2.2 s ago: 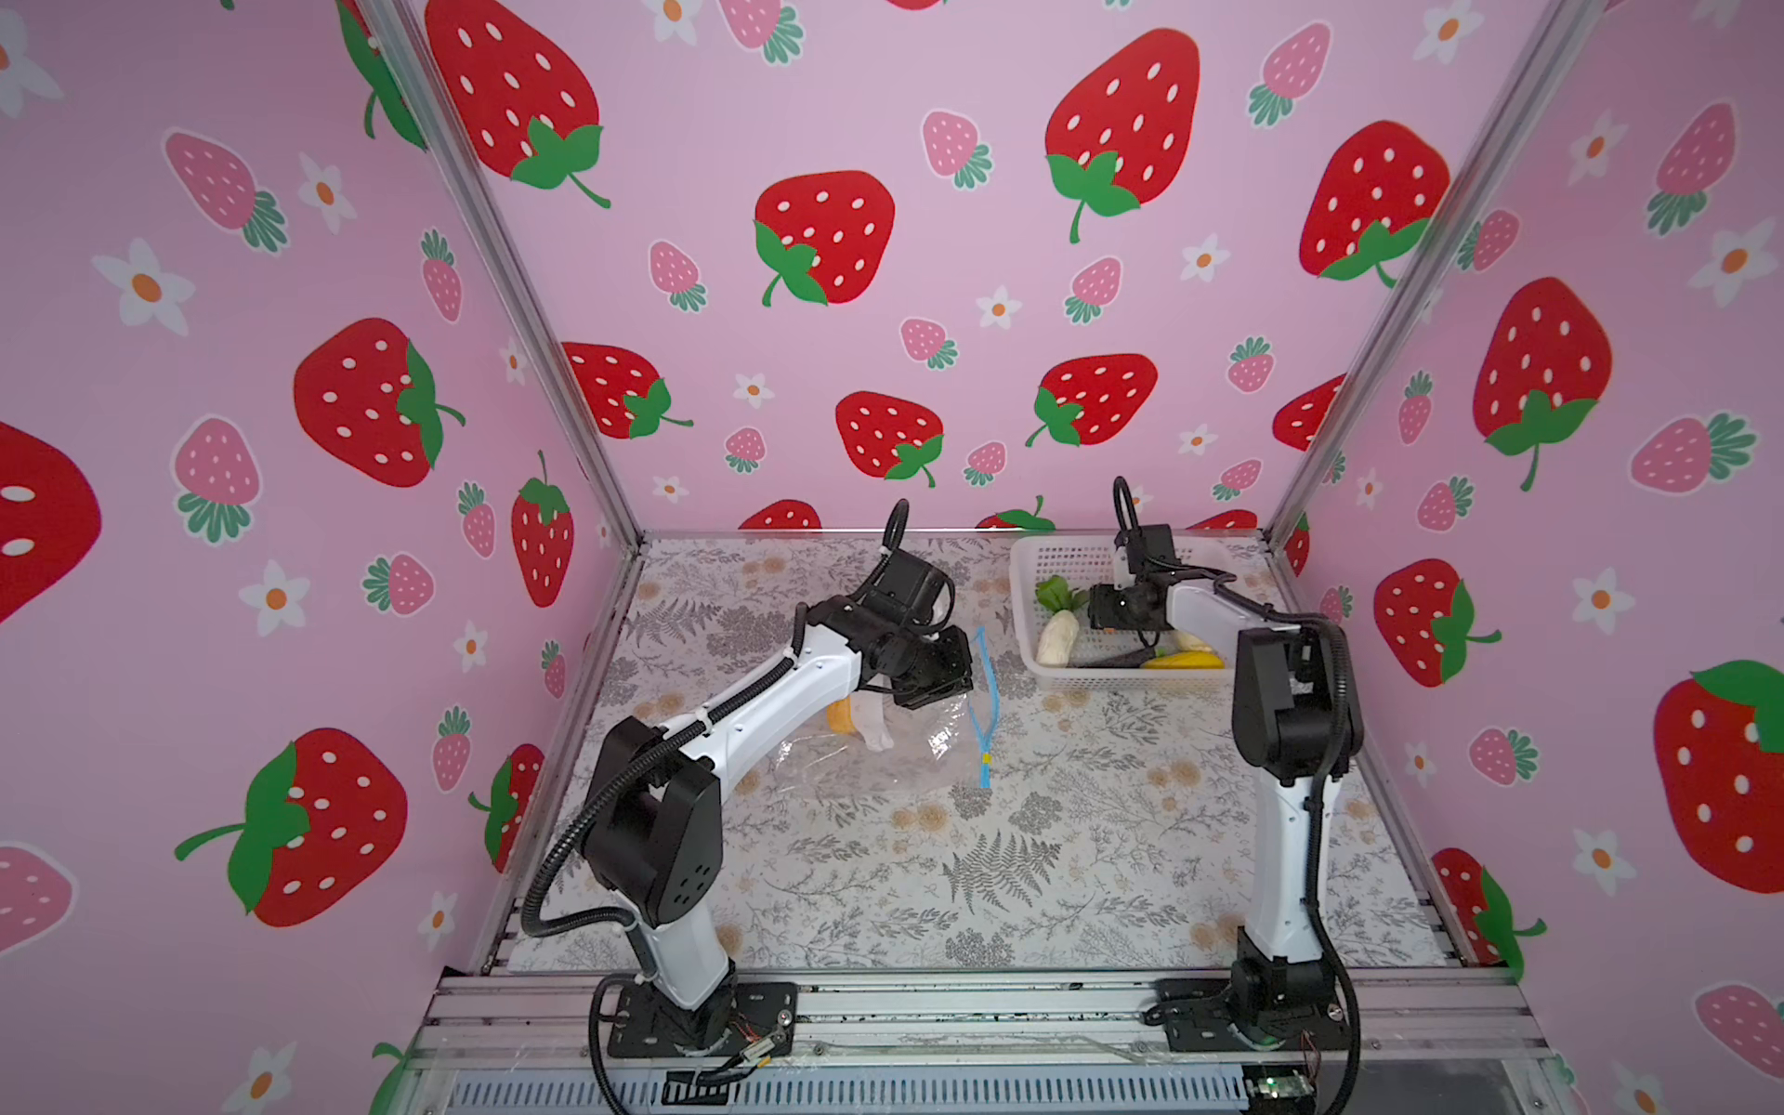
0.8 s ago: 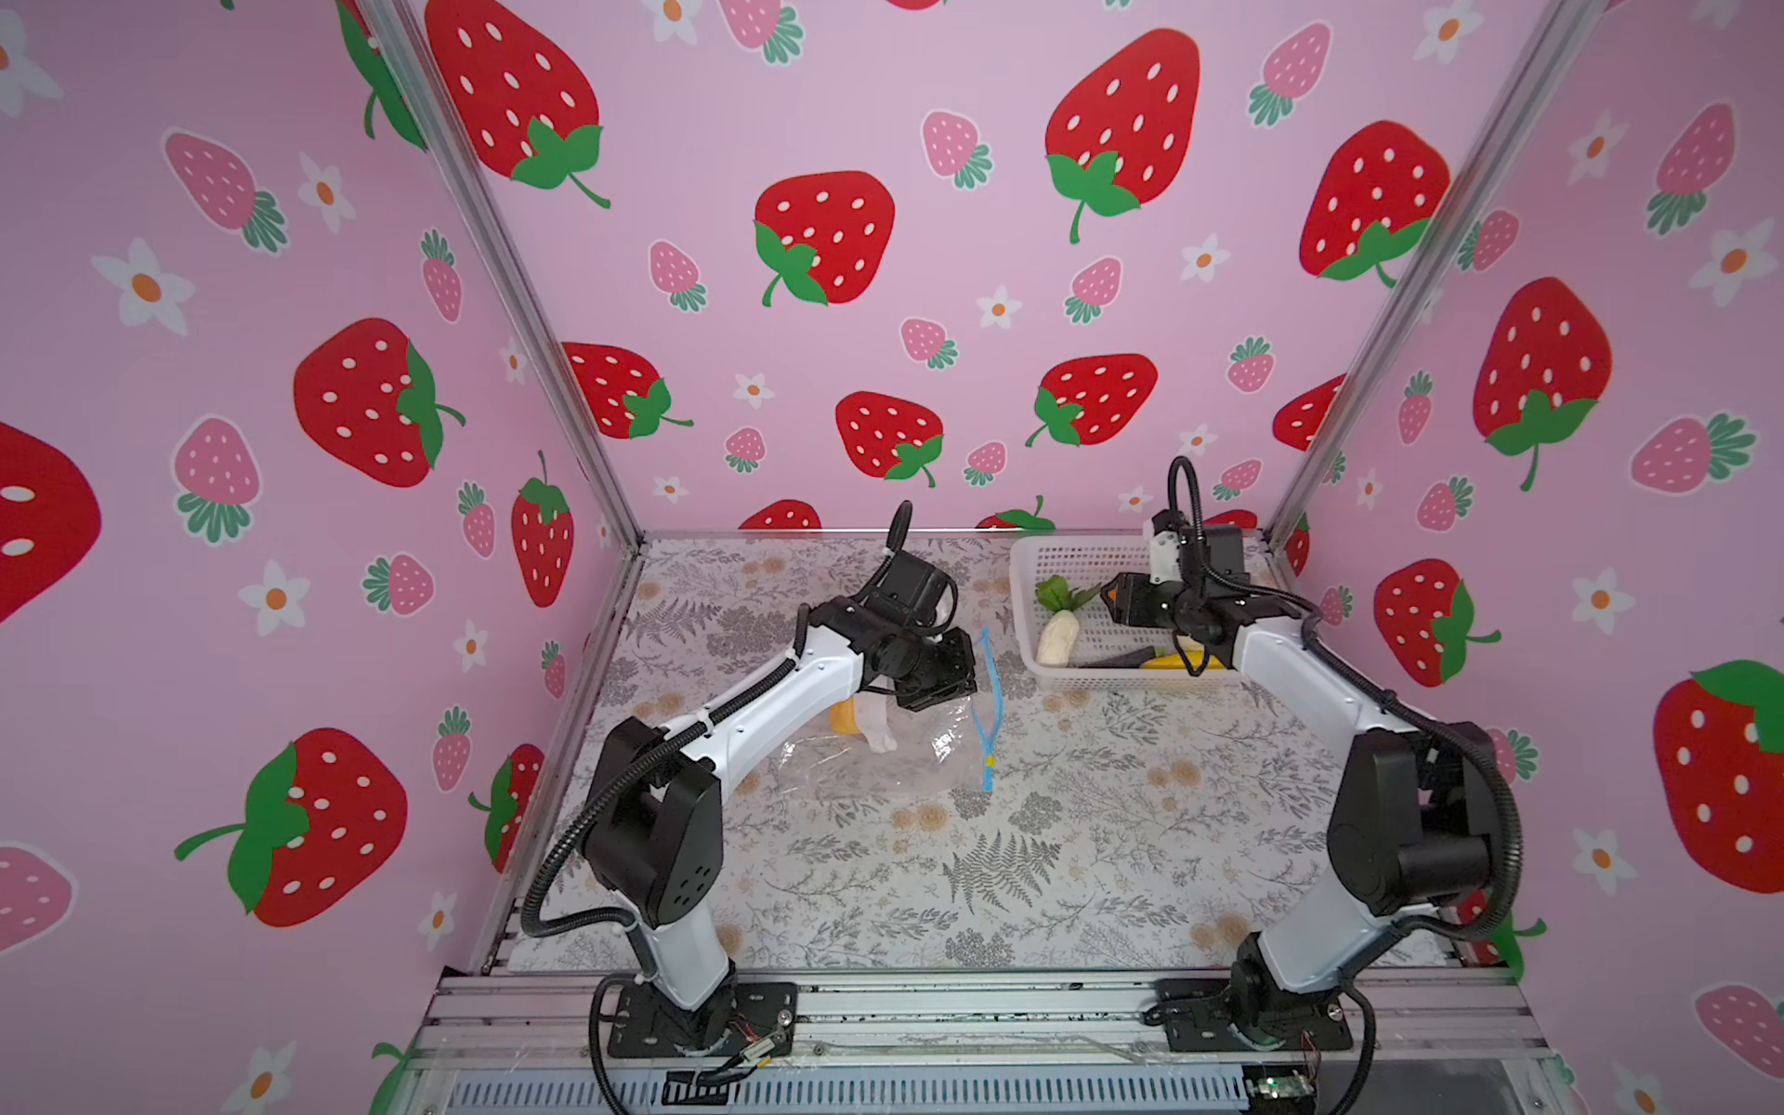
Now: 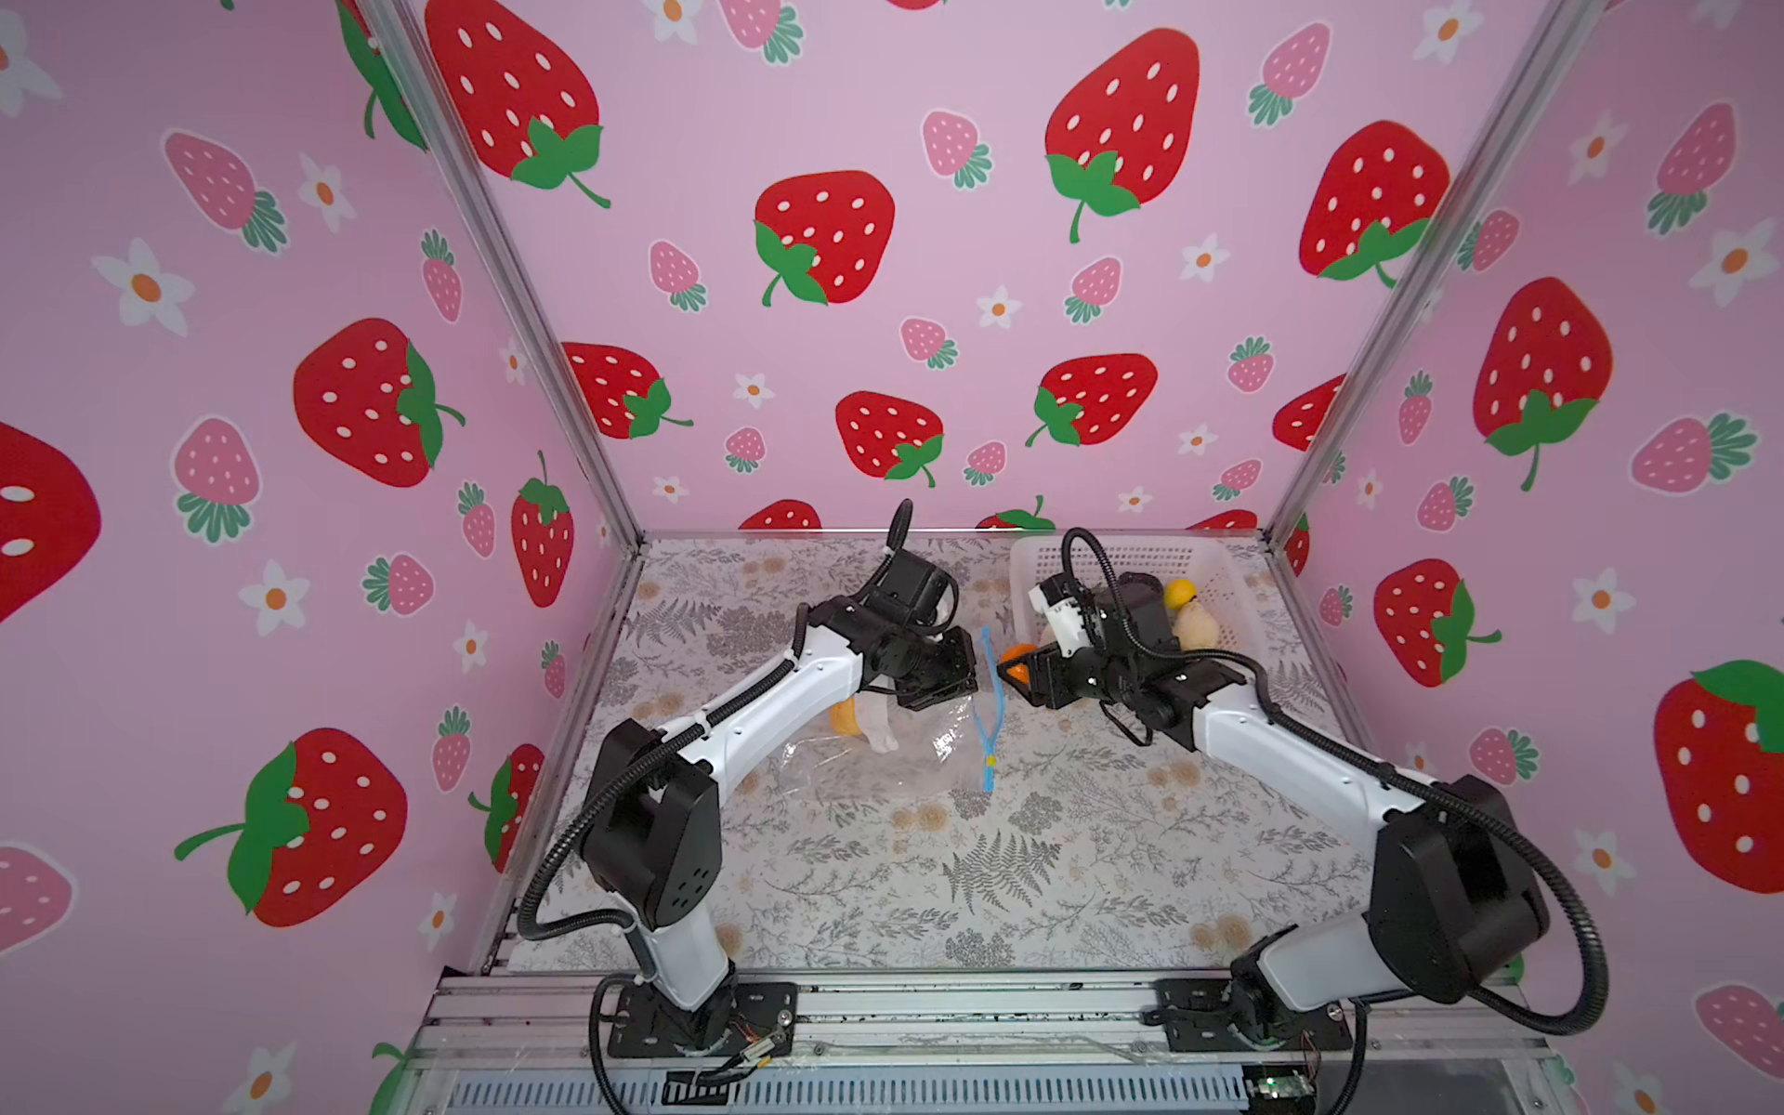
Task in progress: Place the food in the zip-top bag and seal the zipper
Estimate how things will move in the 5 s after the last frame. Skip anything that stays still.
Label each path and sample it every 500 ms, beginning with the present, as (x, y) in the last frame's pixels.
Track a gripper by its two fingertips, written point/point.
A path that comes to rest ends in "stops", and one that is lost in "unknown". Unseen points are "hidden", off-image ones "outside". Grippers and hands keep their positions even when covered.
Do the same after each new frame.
orange fruit: (1020, 669) (1004, 685) (996, 695) (994, 695) (985, 697) (978, 700) (983, 700) (925, 707) (879, 721) stops
robot's right gripper: (1001, 669)/(1028, 661) (980, 694)/(1003, 683) (973, 702)/(996, 692) (971, 705)/(993, 694) (962, 704)/(979, 686) (958, 709)/(975, 691) (963, 716)/(982, 695) (962, 720)/(987, 696) (963, 721)/(988, 697) (969, 695)/(997, 672) (1012, 654)/(1048, 640)

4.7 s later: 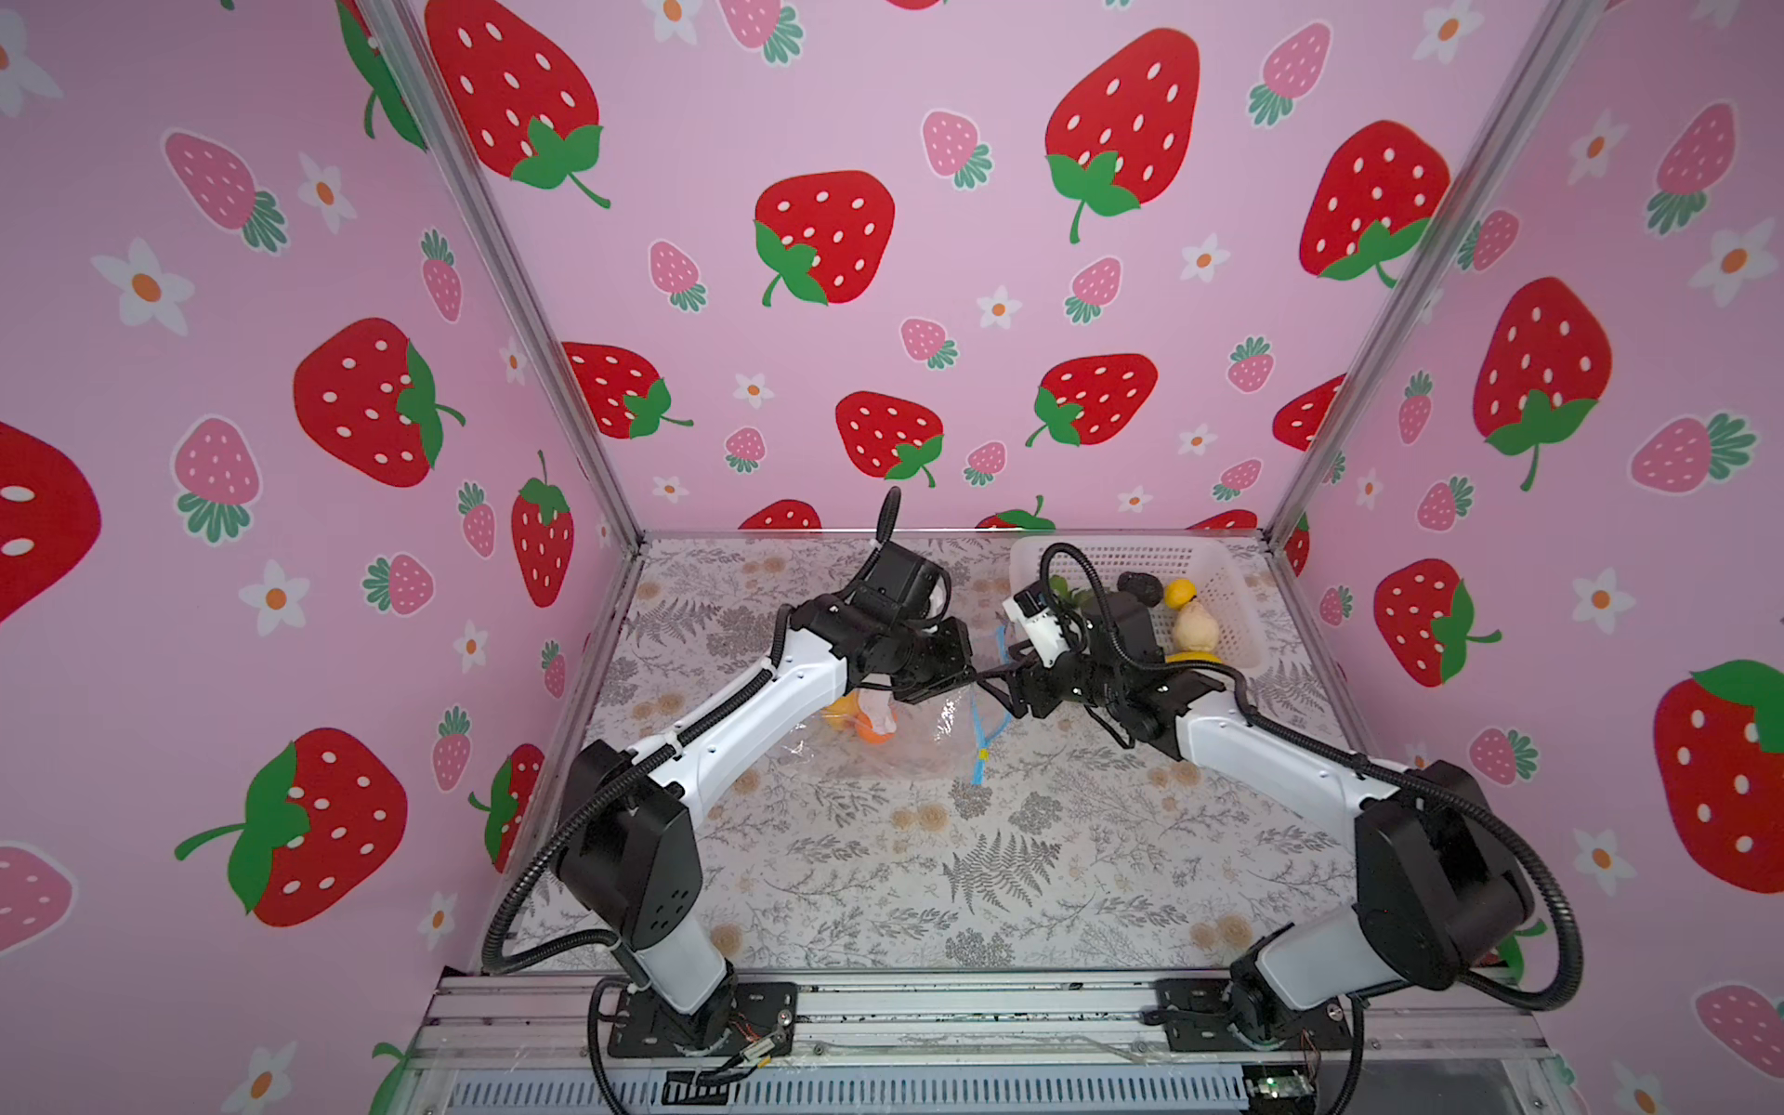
robot's right gripper: (978, 677)/(1009, 655) (1036, 618)/(1074, 612) (1064, 609)/(1095, 619) (1062, 603)/(1095, 619) (1052, 609)/(1083, 627) (1049, 613)/(1077, 629) stops

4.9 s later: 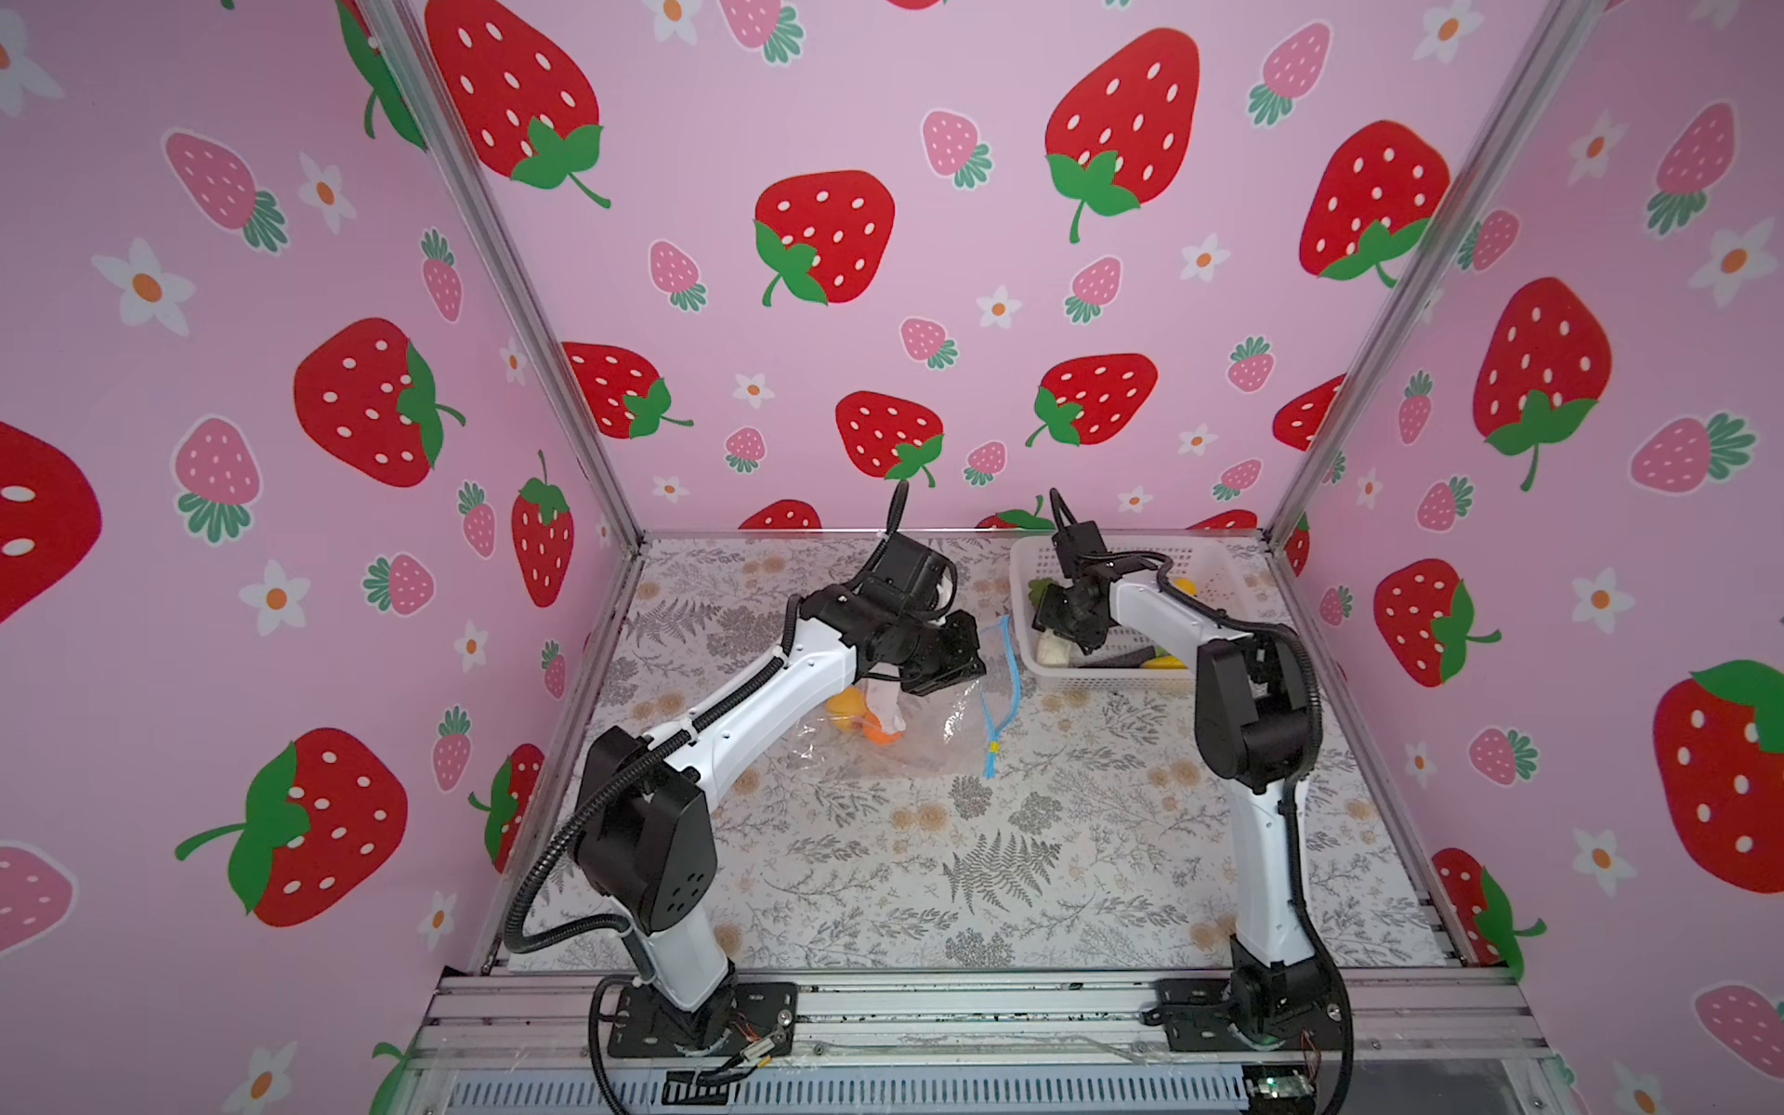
clear zip-top bag with blue zipper: (909, 702) (909, 702) (909, 702) (907, 694) (913, 678) (919, 662) stops
white radish with green leaves: (1054, 624) (1054, 624) (1059, 622) (1063, 588) (1054, 546) (1045, 505) (1022, 487) (976, 506) (966, 523) (963, 539) (957, 564)
yellow-red peach: (847, 702) (847, 702) (847, 702) (845, 703) (859, 705) (873, 707) stops
robot's left gripper: (984, 668)/(985, 668) (985, 666)/(985, 666) (983, 664)/(983, 664) (975, 658)/(975, 658) (968, 650)/(968, 650) (953, 602)/(953, 602) (927, 592)/(927, 592) stops
robot's right gripper: (1041, 621)/(1073, 635) (1043, 627)/(1068, 637) (1049, 624)/(1072, 634) (1061, 579)/(1083, 590) (1078, 514)/(1096, 524) (1050, 489)/(1067, 497) (1005, 467)/(1024, 475) (954, 508)/(977, 513) (950, 523)/(975, 527) (950, 536)/(976, 539) (939, 556)/(966, 558)

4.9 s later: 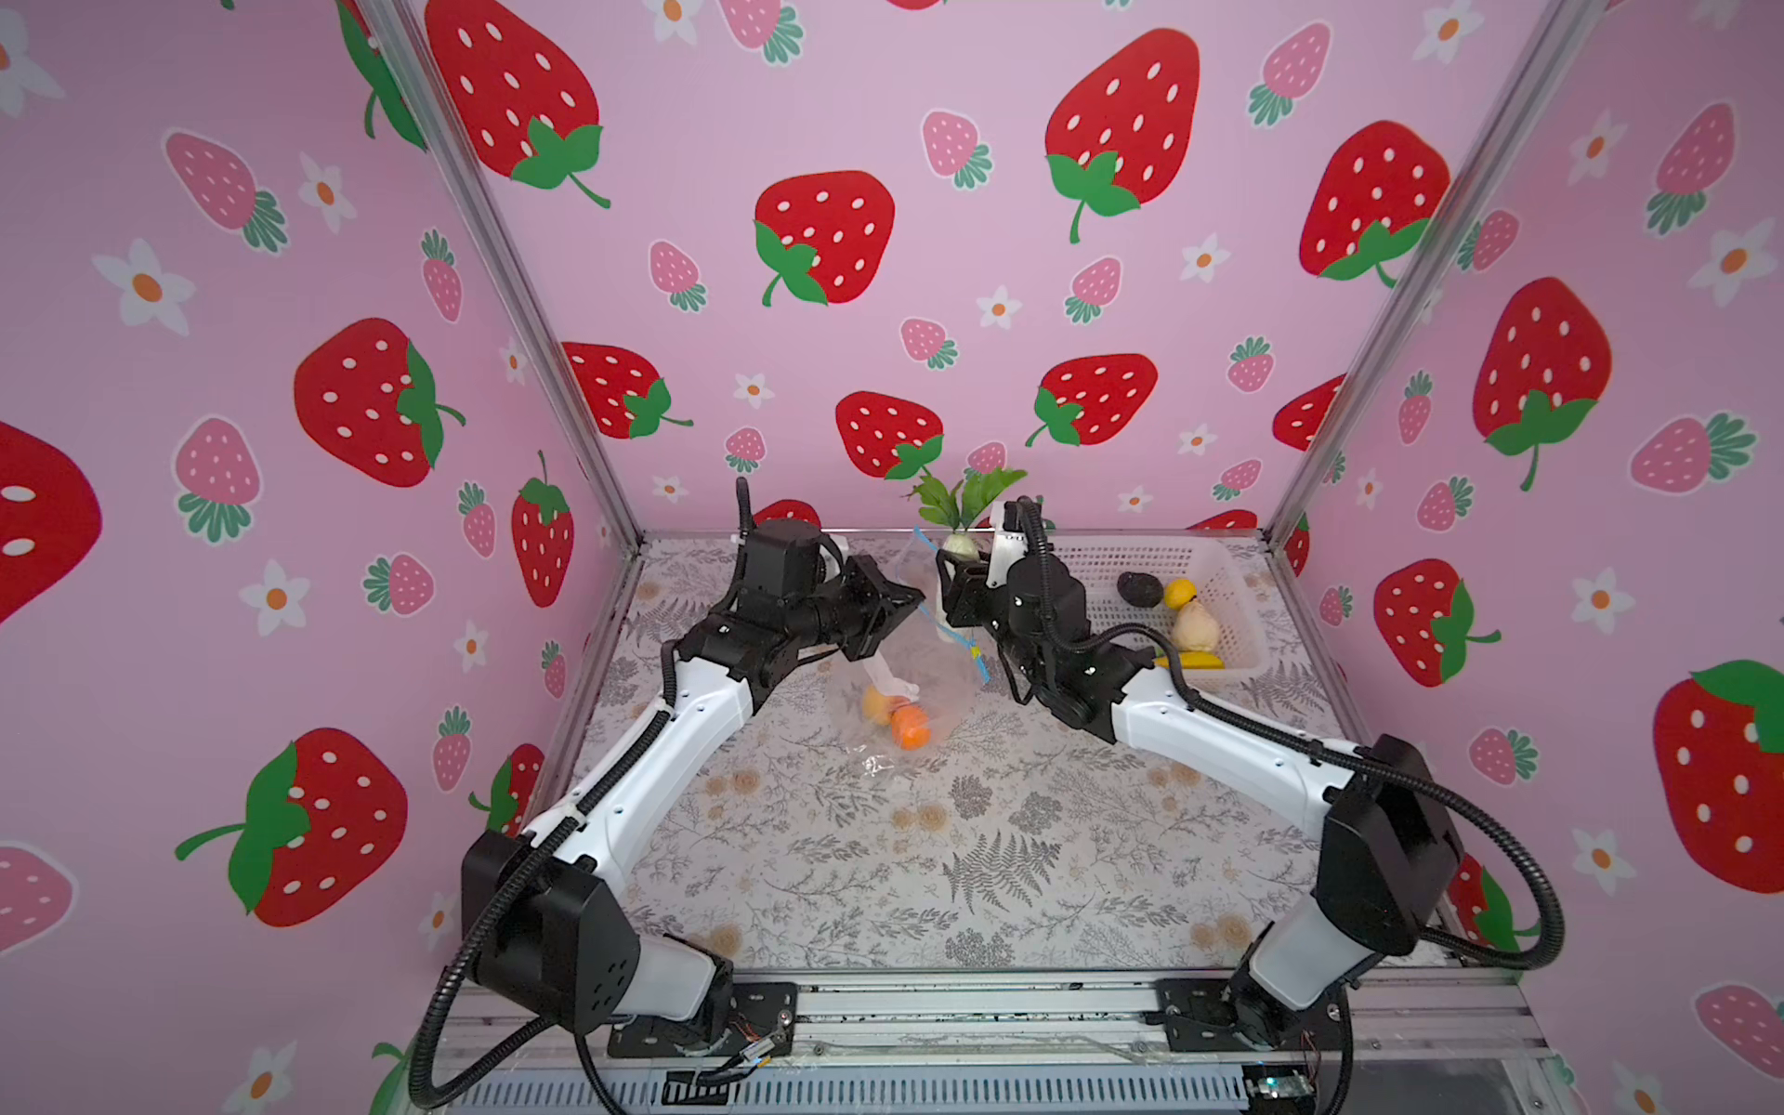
clear zip-top bag with blue zipper: (920, 649) (914, 651) (908, 653) (906, 659) (907, 665) (910, 675) stops
orange fruit: (909, 725) (895, 728) (882, 732) (874, 739) (870, 743) stops
white radish with green leaves: (962, 552) (940, 614) (918, 668) (898, 690) (899, 699) (905, 710) stops
yellow-red peach: (881, 702) (865, 704) (850, 706) stops
robot's left gripper: (920, 593)/(920, 593) (921, 593)/(921, 593) (921, 593)/(921, 593) (921, 594)/(921, 594) (930, 611)/(931, 611) (945, 629)/(945, 629) (951, 637)/(951, 637) stops
robot's right gripper: (941, 554)/(967, 556) (935, 562)/(966, 563) (935, 564)/(971, 567) (937, 566)/(973, 568) (997, 529)/(1038, 524) (1083, 555)/(1120, 558) (1129, 578)/(1165, 582) stops

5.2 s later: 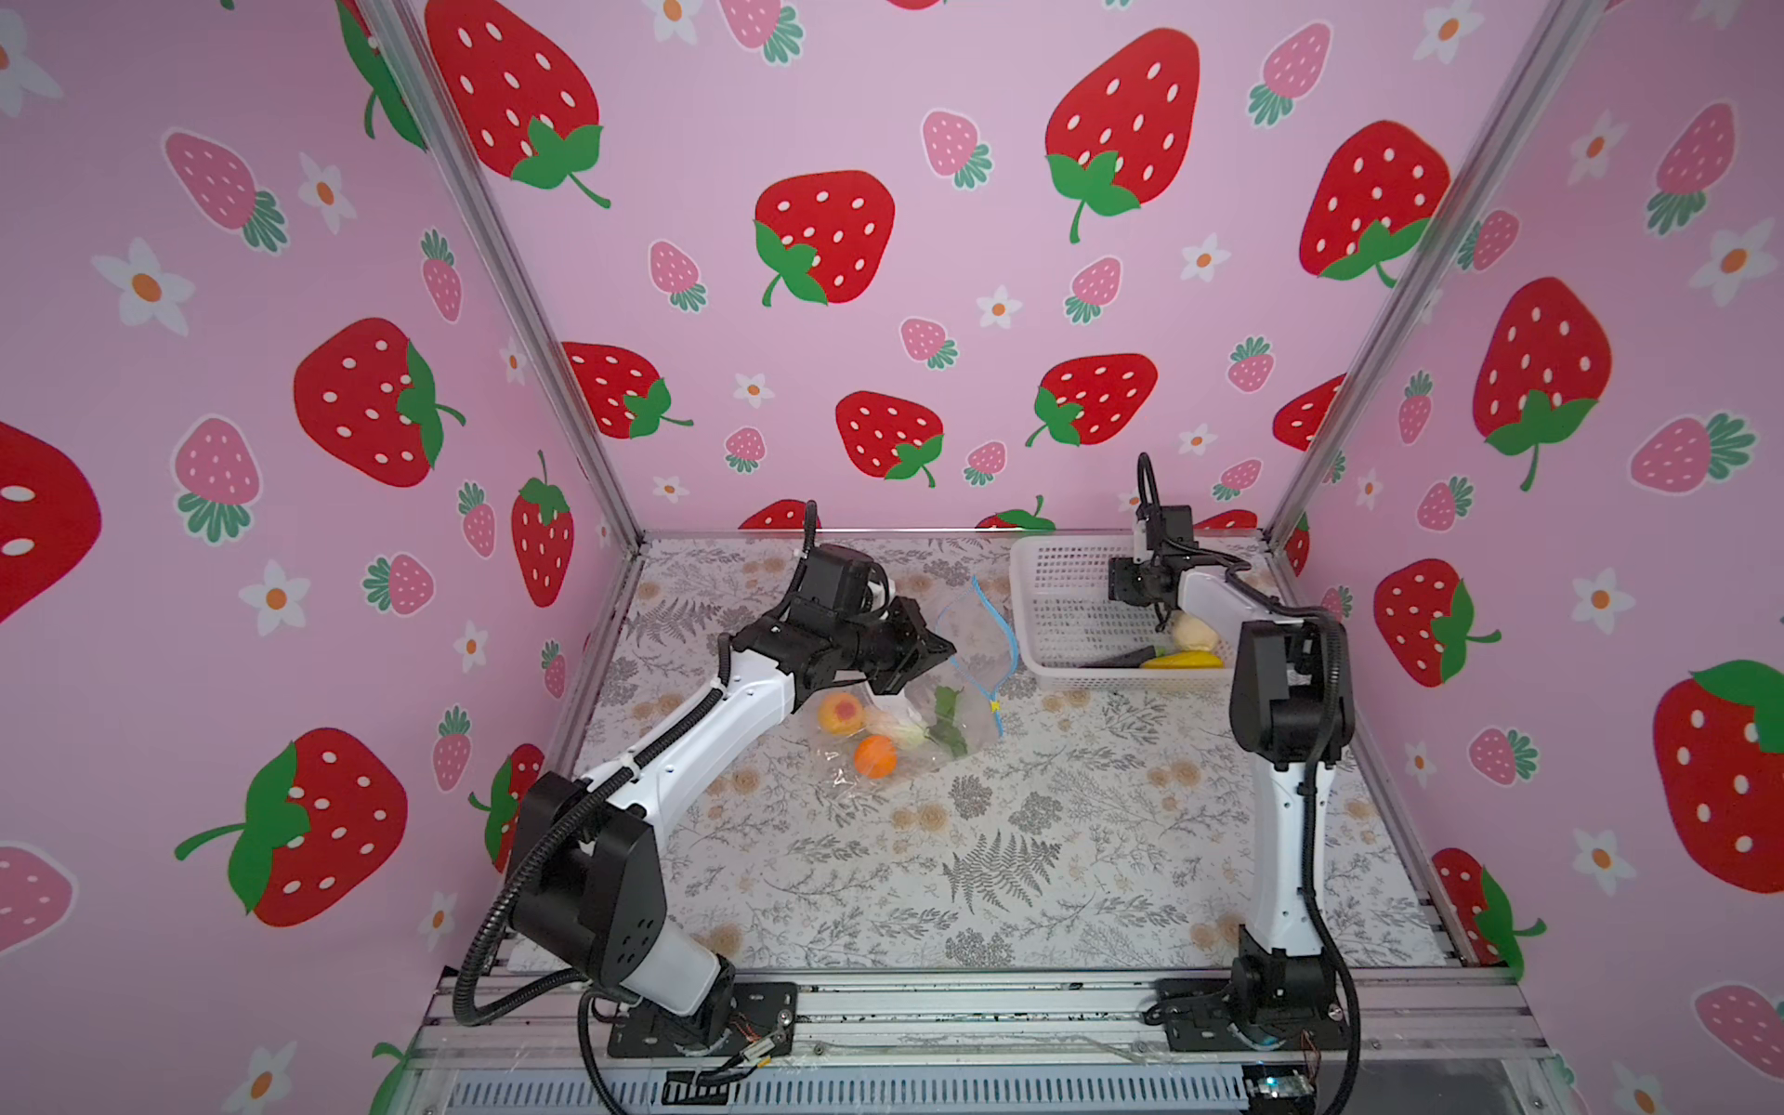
dark avocado: (1137, 588) (1123, 587) (1105, 580) (1069, 574) (1023, 606) (992, 641) stops
robot's right gripper: (1115, 577)/(1152, 580) (1102, 583)/(1139, 586) (1088, 575)/(1126, 577) (1051, 554)/(1089, 554) (1001, 602)/(1032, 593) (968, 637)/(995, 626) (963, 646)/(990, 637) (967, 649)/(995, 639) stops

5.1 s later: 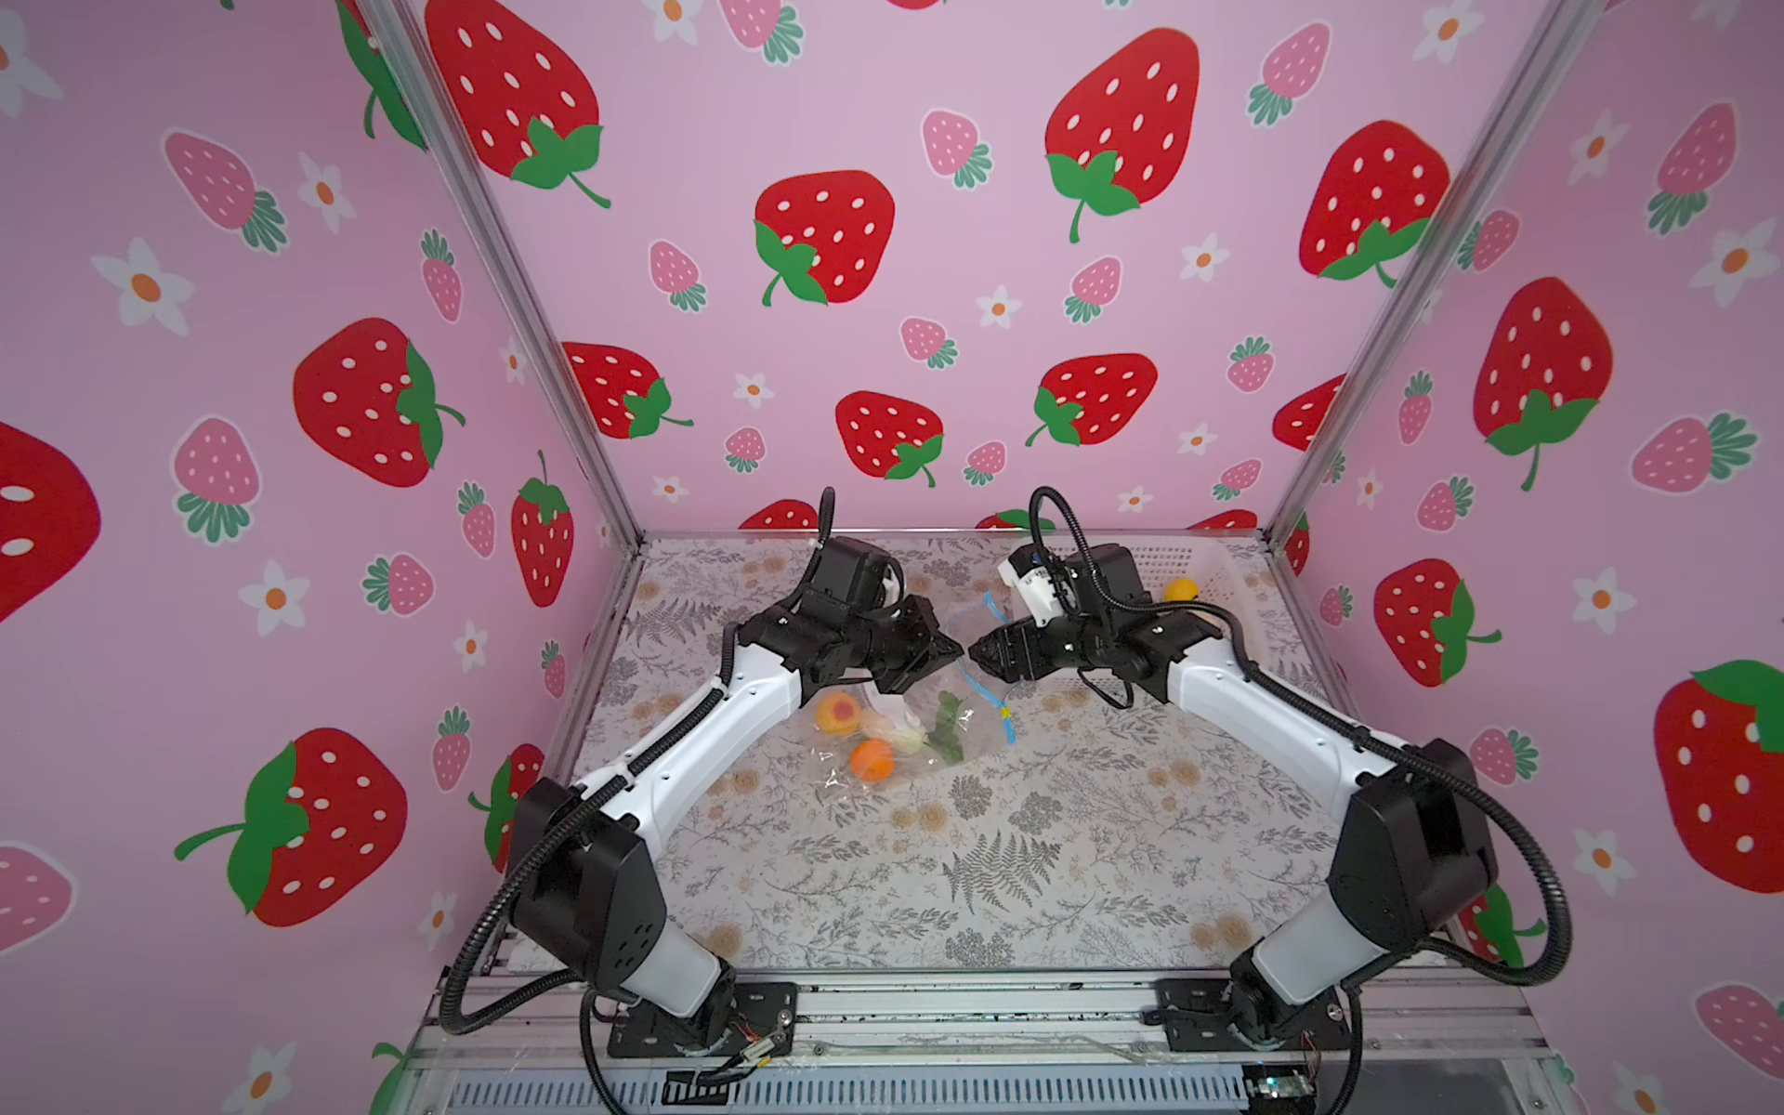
dark avocado: (992, 652) (990, 658) (917, 736) stops
robot's right gripper: (970, 653)/(1004, 642) (970, 652)/(1006, 641) (970, 652)/(1006, 641) (978, 628)/(1015, 617) (1069, 567)/(1115, 566) (1141, 593)/(1190, 598) (1175, 600)/(1226, 607) (1175, 616)/(1226, 622) (1170, 620)/(1218, 626) (1171, 621)/(1210, 626) (1166, 619)/(1202, 625)

